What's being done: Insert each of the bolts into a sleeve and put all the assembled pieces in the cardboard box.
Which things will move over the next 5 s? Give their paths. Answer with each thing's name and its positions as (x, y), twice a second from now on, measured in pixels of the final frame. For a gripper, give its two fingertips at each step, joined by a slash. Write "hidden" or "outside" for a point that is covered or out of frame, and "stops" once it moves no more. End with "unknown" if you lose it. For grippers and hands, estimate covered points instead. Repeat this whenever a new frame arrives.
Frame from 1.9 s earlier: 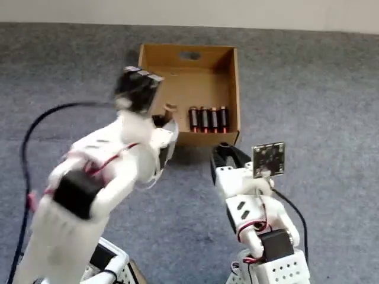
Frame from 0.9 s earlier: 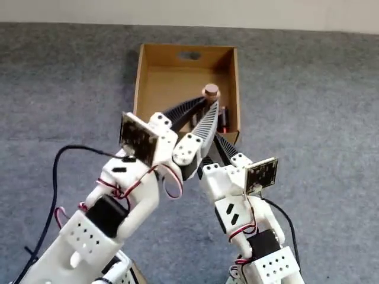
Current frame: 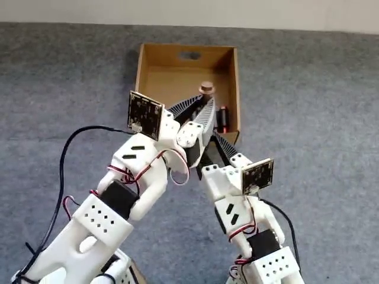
copper-colored bolt: (206, 98) (208, 103) (206, 110) (204, 126) (206, 134) (214, 126) (221, 118) hidden hidden hidden hidden
black sleeve: hidden hidden hidden hidden (206, 137) (213, 130) (220, 123) hidden hidden hidden hidden
left gripper: (202, 96)/(213, 98) (205, 101)/(215, 103) (203, 108)/(214, 109) (198, 119)/(214, 123) (177, 137)/(197, 141) (133, 164)/(152, 166) (89, 192)/(107, 191) (93, 196)/(109, 193) (97, 199)/(111, 196) stops
right gripper: (197, 136)/(213, 132) (197, 136)/(214, 133) (196, 137)/(213, 133) (196, 138)/(213, 134) (199, 135)/(216, 132) (205, 126)/(224, 123) (211, 116)/(231, 114) (197, 118)/(214, 116) (183, 120)/(198, 119) (177, 123)/(192, 121) (174, 122)/(191, 120)

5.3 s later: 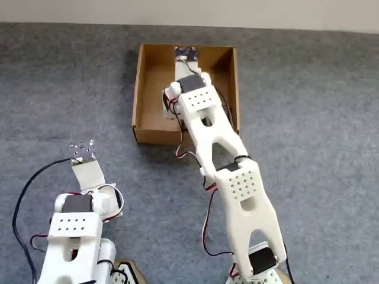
left gripper: (98, 200)/(111, 197) (98, 200)/(111, 197) (98, 200)/(111, 197) (98, 200)/(111, 197) (99, 202)/(111, 200) (101, 205)/(111, 204) stops
right gripper: (174, 118)/(193, 116) (192, 103)/(210, 102) (212, 93)/(230, 93) (235, 134)/(253, 134) (232, 167)/(248, 167) (226, 193)/(239, 193) (230, 202)/(240, 202) (232, 202)/(242, 202) stops

